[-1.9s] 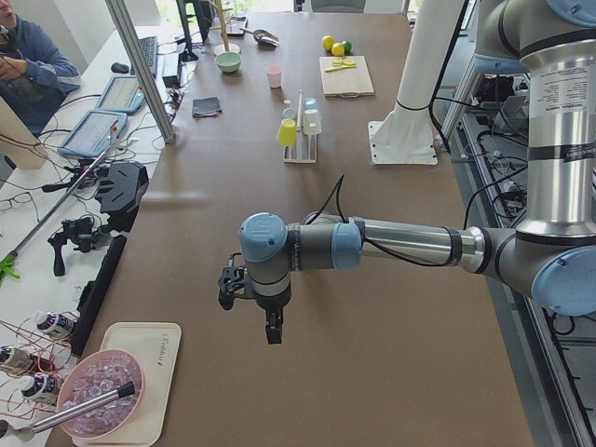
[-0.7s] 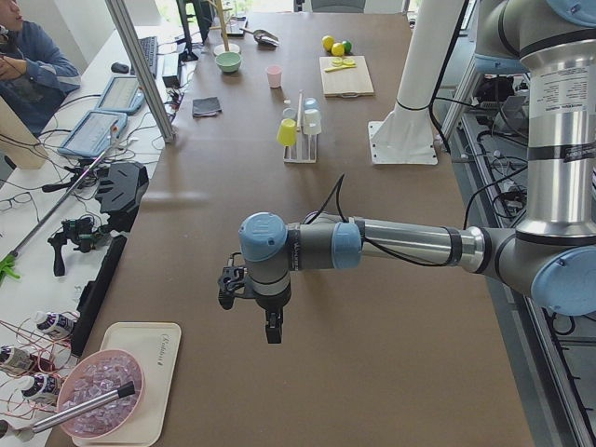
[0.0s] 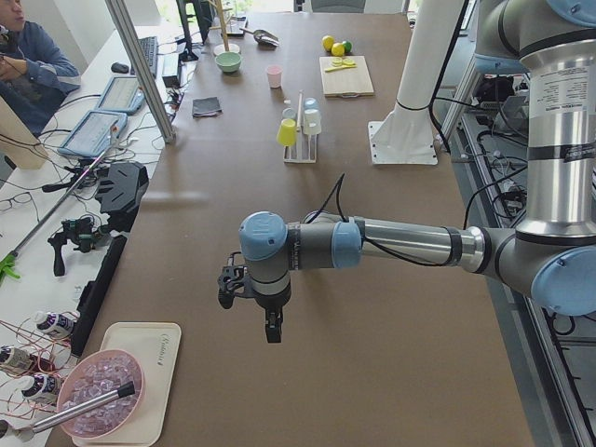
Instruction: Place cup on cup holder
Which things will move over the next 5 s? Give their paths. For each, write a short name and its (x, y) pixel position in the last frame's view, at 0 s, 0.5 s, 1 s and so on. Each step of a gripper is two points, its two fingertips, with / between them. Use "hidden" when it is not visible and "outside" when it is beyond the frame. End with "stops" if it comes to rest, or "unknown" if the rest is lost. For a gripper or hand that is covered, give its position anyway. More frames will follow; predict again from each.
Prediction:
robot's left gripper: (276, 337)/(278, 302) (276, 336)/(278, 301) (276, 336)/(278, 301) (280, 329)/(281, 294) (275, 311)/(279, 279) (270, 297)/(278, 269) (270, 285)/(281, 261) (272, 274)/(285, 253) (260, 271)/(278, 252) (262, 270)/(280, 251) (267, 260)/(282, 240)
robot's right gripper: (300, 13)/(303, 5) (300, 13)/(303, 5) (299, 12)/(301, 5) (296, 14)/(296, 6) (292, 23)/(289, 16) (281, 29)/(277, 22) (270, 38)/(266, 31) (259, 47)/(255, 40) (248, 57)/(244, 49) (244, 68)/(241, 59) (251, 71)/(247, 62)

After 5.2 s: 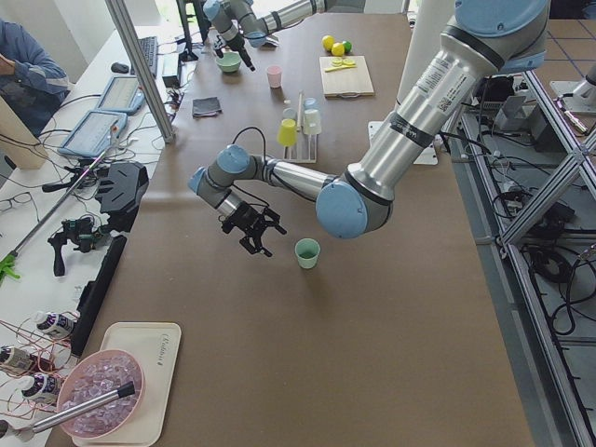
green cup: (307, 253) (307, 253) (307, 253) (307, 253) (307, 253) (307, 253) (307, 253) (307, 253) (307, 253) (302, 248) (296, 244)
robot's left gripper: (271, 256)/(285, 236) (285, 254)/(298, 234) (286, 259)/(302, 241) (290, 258)/(305, 241) (294, 260)/(309, 243) (297, 265)/(313, 247) (299, 265)/(315, 248) (300, 262)/(315, 247) (302, 264)/(318, 248) (305, 264)/(318, 251) (296, 258)/(309, 247)
robot's right gripper: (253, 71)/(249, 62) (257, 77)/(253, 68) (259, 80)/(255, 71) (262, 81)/(257, 72) (264, 84)/(259, 75) (268, 87)/(263, 78) (271, 89)/(265, 79) (272, 88)/(267, 79) stops

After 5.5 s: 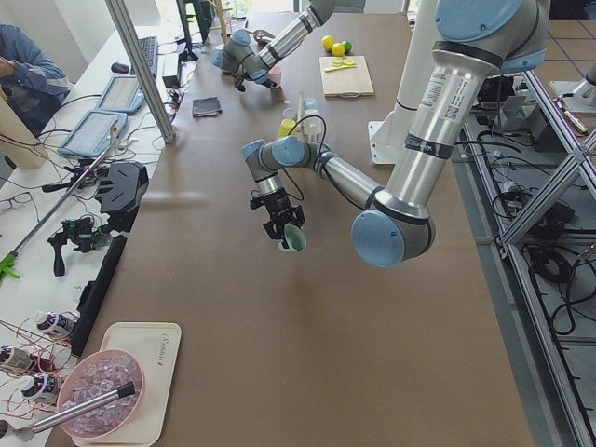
green cup: (292, 239) (285, 217) (281, 194) (282, 172) (283, 149) (286, 130) (295, 117) (305, 110) (315, 107) stops
pink cup: (274, 76) (274, 76) (273, 75) (270, 72) (268, 69) (264, 63) (256, 52) (253, 51) (253, 54) (254, 57) (260, 60)
robot's left gripper: (288, 250)/(301, 241) (283, 230)/(295, 221) (275, 205)/(285, 195) (272, 179)/(282, 168) (274, 157)/(286, 147) (282, 142)/(293, 131) (288, 128)/(299, 118) (297, 116)/(308, 108) (307, 109)/(318, 103) (315, 116)/(325, 109) (312, 117)/(322, 109)
robot's right gripper: (276, 86)/(270, 77) (276, 86)/(270, 77) (276, 87)/(270, 78) (276, 86)/(272, 80) (274, 83)/(270, 76) (260, 68)/(256, 61) (253, 60)/(249, 54) (251, 59)/(246, 53) (248, 55)/(243, 49) (250, 65)/(244, 61) (257, 67)/(249, 65)

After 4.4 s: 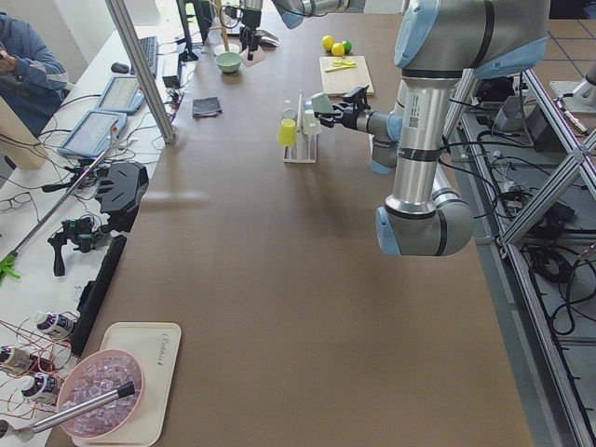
green cup: (322, 104) (320, 106) (317, 108) (314, 110) (312, 112) (309, 113) (308, 117) (309, 126) (309, 134) stops
pink cup: (252, 56) (258, 59) (264, 62) (270, 72) (275, 82) (279, 86) (281, 88) (280, 91) (280, 94) (283, 94) (286, 94)
robot's left gripper: (314, 114)/(325, 107) (314, 116)/(324, 109) (308, 119)/(318, 111) (307, 119)/(316, 111) (305, 121)/(315, 113) (304, 124)/(313, 115) (302, 124)/(311, 115) (302, 127)/(314, 114) (301, 127)/(314, 113) (304, 118)/(318, 104) (286, 130)/(302, 118)
robot's right gripper: (249, 61)/(243, 56) (255, 67)/(248, 65) (265, 64)/(255, 65) (270, 74)/(259, 75) (273, 77)/(261, 79) (281, 81)/(268, 84) (281, 83)/(269, 85) (278, 88)/(266, 91) (279, 90)/(267, 92) (284, 90)/(271, 93) (288, 91)/(275, 94)

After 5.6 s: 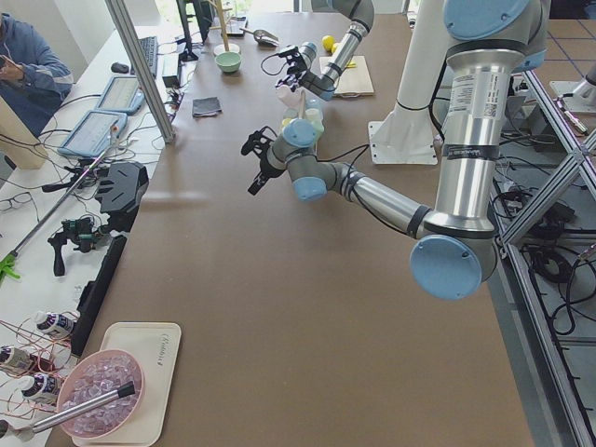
robot's left gripper: (250, 194)/(263, 176) (241, 268)/(243, 242) (249, 309)/(247, 279) (246, 327)/(250, 295) (251, 336)/(255, 302) (253, 338)/(257, 304) (254, 340)/(258, 307) (256, 340)/(260, 306) (260, 341)/(264, 307) (271, 339)/(275, 306) (274, 339)/(277, 306)
robot's right gripper: (290, 91)/(277, 95) (290, 92)/(277, 95) (289, 91)/(275, 94) (287, 86)/(270, 90) (264, 71)/(248, 72) (237, 66)/(226, 63) (236, 75)/(232, 67) (258, 63)/(257, 54) (285, 43)/(283, 32) (298, 23)/(297, 13) (306, 12)/(308, 5)

